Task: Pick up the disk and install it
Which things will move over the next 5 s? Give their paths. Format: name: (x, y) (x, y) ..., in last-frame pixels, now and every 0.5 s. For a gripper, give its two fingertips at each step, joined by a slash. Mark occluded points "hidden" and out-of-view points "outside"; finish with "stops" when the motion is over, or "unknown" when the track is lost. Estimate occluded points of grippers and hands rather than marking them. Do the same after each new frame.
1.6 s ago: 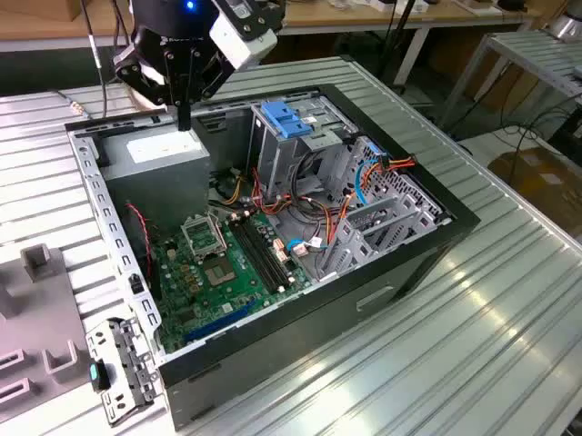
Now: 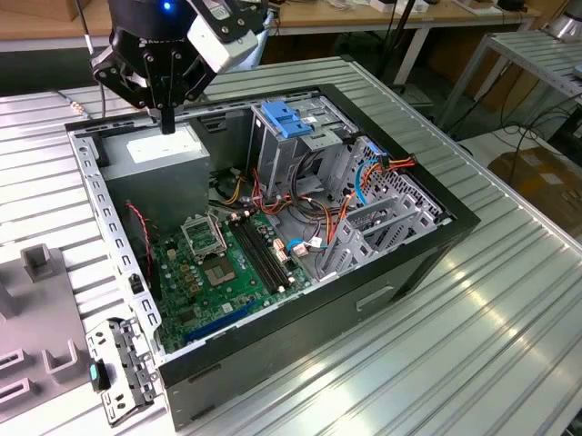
gripper: (169, 132)/(169, 132) (165, 133)/(165, 133) (162, 134)/(161, 134) (159, 135)/(158, 135) (156, 135)/(155, 135) (153, 136)/(153, 136) (150, 137)/(149, 137) (148, 138)/(147, 138) (145, 138)/(145, 138) (143, 139)/(142, 139) (139, 140)/(139, 140)

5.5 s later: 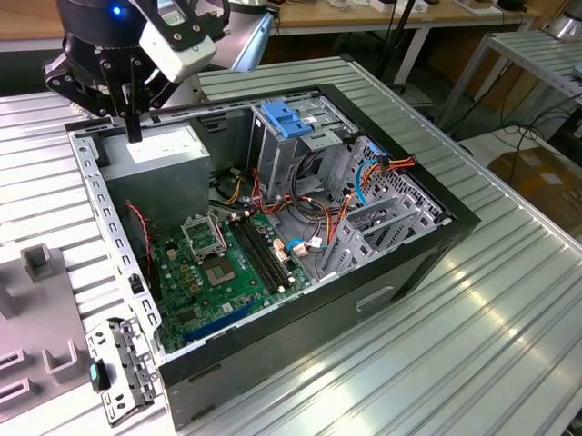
gripper: (135, 141)/(135, 141) (129, 142)/(129, 142) (119, 145)/(118, 145) (107, 143)/(106, 143) (89, 142)/(89, 143) (69, 145)/(68, 145) (41, 149)/(41, 149) (19, 153)/(19, 153) (2, 156)/(1, 156) outside outside

